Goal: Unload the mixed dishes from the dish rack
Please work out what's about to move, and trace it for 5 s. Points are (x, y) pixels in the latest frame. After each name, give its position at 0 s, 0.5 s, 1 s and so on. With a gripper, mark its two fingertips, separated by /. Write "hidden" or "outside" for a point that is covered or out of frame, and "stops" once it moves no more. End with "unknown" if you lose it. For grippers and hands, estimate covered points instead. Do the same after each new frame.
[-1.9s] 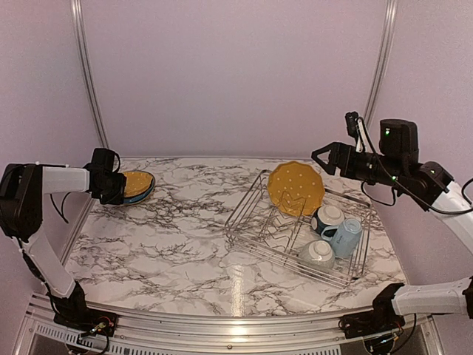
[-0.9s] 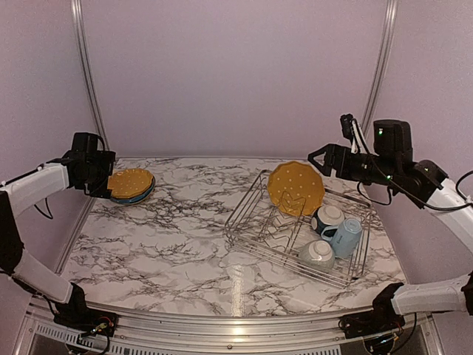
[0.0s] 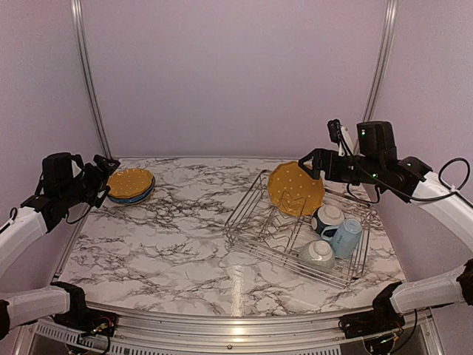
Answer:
yellow polka-dot plate: (296, 189) (296, 189) (296, 189) (296, 189) (291, 187) (287, 186) (290, 185) (286, 186) (287, 182) (290, 171) (276, 173)
robot's left gripper: (109, 187)/(119, 163) (143, 168)/(157, 152) (153, 174)/(168, 160) (159, 179)/(174, 165) (164, 183)/(179, 170) (169, 187)/(185, 174) (175, 189)/(192, 176) (178, 192)/(195, 180) (176, 188)/(196, 176) (190, 187)/(207, 175) (201, 189)/(216, 177)
robot's right gripper: (300, 163)/(322, 167) (313, 178)/(338, 176) (307, 187)/(326, 179) (303, 186)/(313, 179) (301, 179)/(305, 175) (299, 178)/(302, 175) (303, 173)/(307, 169) (298, 174)/(302, 169) (300, 175)/(304, 171) (312, 164)/(317, 162) (297, 174)/(300, 176)

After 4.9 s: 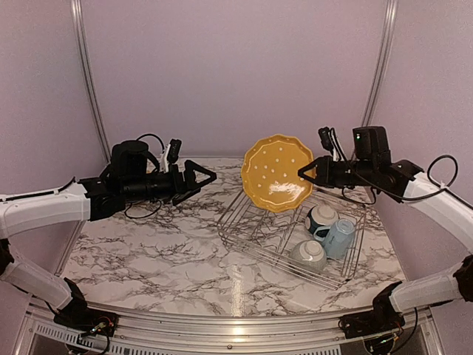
yellow polka-dot plate: (278, 173) (261, 171) (257, 170) (254, 172) (246, 177) (216, 176) (151, 161) (125, 175) (128, 179) stops
robot's left gripper: (200, 189)/(216, 177) (210, 191)/(224, 177) (231, 198)/(239, 189) (233, 190)/(236, 185) (231, 189)/(234, 186) (204, 197)/(206, 193) (140, 177)/(141, 172) (115, 189)/(116, 183) (116, 188)/(116, 183) (121, 187)/(121, 182) (121, 192)/(122, 179)
robot's right gripper: (299, 172)/(303, 173) (283, 175)/(284, 177) (278, 174)/(279, 177) (275, 177)/(276, 179) (274, 177)/(276, 179) (275, 162)/(285, 172) (284, 162)/(298, 171) (298, 156)/(312, 165) (307, 154)/(322, 163) (311, 154)/(326, 164) (311, 154)/(326, 164)

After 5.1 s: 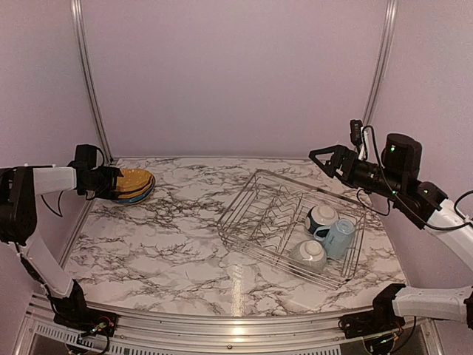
light blue mug: (338, 239) (338, 239) (338, 239) (338, 239) (338, 239) (338, 239) (338, 239) (338, 238) (340, 229) (335, 211) (302, 178)
robot's left gripper: (120, 192)/(122, 176) (116, 190)/(119, 166) (105, 178)/(111, 150) (98, 168)/(107, 142) (126, 172)/(139, 151) (141, 177)/(155, 158) (145, 178)/(159, 159) (147, 178)/(161, 160) (154, 180)/(168, 162) (162, 180)/(176, 163) (183, 180)/(195, 165)
robot's right gripper: (311, 154)/(326, 164) (309, 147)/(326, 157) (312, 148)/(329, 156) (322, 156)/(346, 165) (331, 202)/(361, 207) (328, 219)/(357, 221) (325, 231)/(353, 230) (328, 233)/(351, 232) (333, 221)/(356, 221) (330, 201)/(353, 203) (301, 166)/(316, 176)

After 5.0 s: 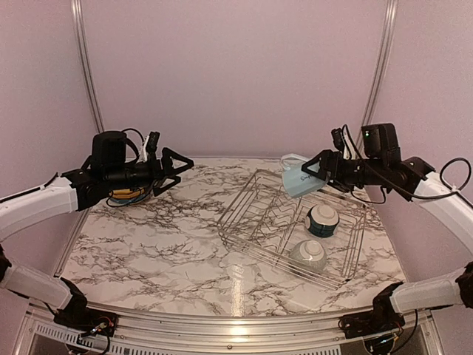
light blue mug: (303, 177) (285, 178) (273, 180) (271, 179) (271, 178) (257, 180) (205, 185) (163, 183) (165, 187) stops
robot's left gripper: (180, 179)/(193, 164) (227, 186)/(235, 174) (250, 181)/(254, 174) (260, 181)/(261, 178) (261, 177)/(261, 176) (248, 176)/(248, 175) (207, 183)/(209, 182) (168, 184)/(170, 183) (175, 187)/(177, 187) (173, 191)/(175, 191) (171, 189)/(176, 190)
robot's right gripper: (304, 167)/(319, 177) (288, 168)/(293, 182) (276, 169)/(280, 183) (273, 169)/(276, 183) (273, 166)/(276, 180) (272, 164)/(276, 182) (276, 166)/(289, 180) (280, 169)/(297, 181) (287, 170)/(309, 182) (305, 172)/(332, 184) (318, 180)/(347, 187)

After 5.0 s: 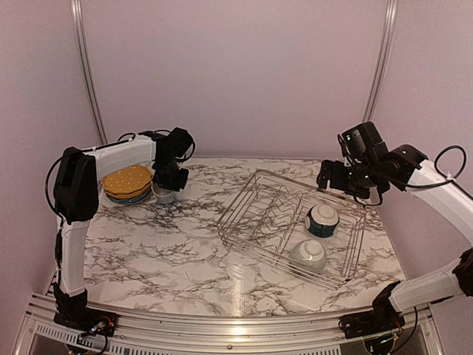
pale green bowl: (308, 257) (308, 257) (308, 257) (308, 257) (308, 257) (308, 257) (309, 258) (312, 254) (313, 236) (313, 214) (301, 206)
robot's left gripper: (171, 189)/(176, 190) (167, 183)/(178, 186) (164, 176)/(182, 180) (160, 148)/(186, 149) (168, 158)/(191, 154) (174, 157)/(196, 151) (176, 158)/(198, 152) (177, 158)/(199, 153) (181, 161)/(203, 156) (206, 177)/(226, 169) (258, 201)/(270, 186)
robot's right gripper: (318, 180)/(347, 187) (311, 191)/(340, 195) (309, 194)/(338, 196) (298, 229)/(327, 225) (301, 249)/(325, 246) (302, 250)/(321, 246) (305, 248)/(319, 245) (310, 248)/(324, 246) (313, 226)/(327, 226) (321, 202)/(331, 207) (309, 194)/(314, 202)

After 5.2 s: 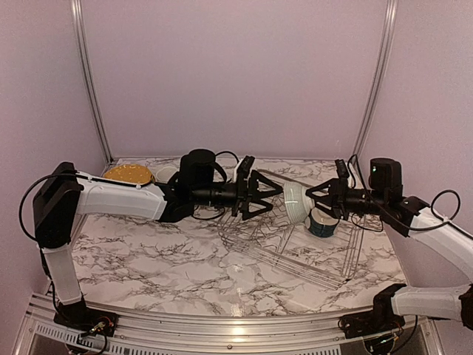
pale green bowl: (297, 203) (293, 203) (288, 205) (287, 210) (251, 199) (208, 191) (161, 194) (154, 205) (155, 206) stops
robot's left gripper: (271, 207)/(281, 191) (288, 202)/(291, 188) (289, 196)/(290, 191) (288, 198)/(288, 196) (265, 194)/(266, 193) (213, 189)/(214, 189) (173, 197)/(175, 198) (166, 212)/(168, 213) (165, 217)/(166, 218) (161, 215)/(168, 218) (160, 198)/(173, 203)
robot's right gripper: (307, 192)/(312, 200) (301, 191)/(304, 199) (296, 190)/(299, 199) (295, 188)/(299, 201) (295, 186)/(304, 203) (295, 188)/(307, 204) (293, 190)/(306, 206) stops

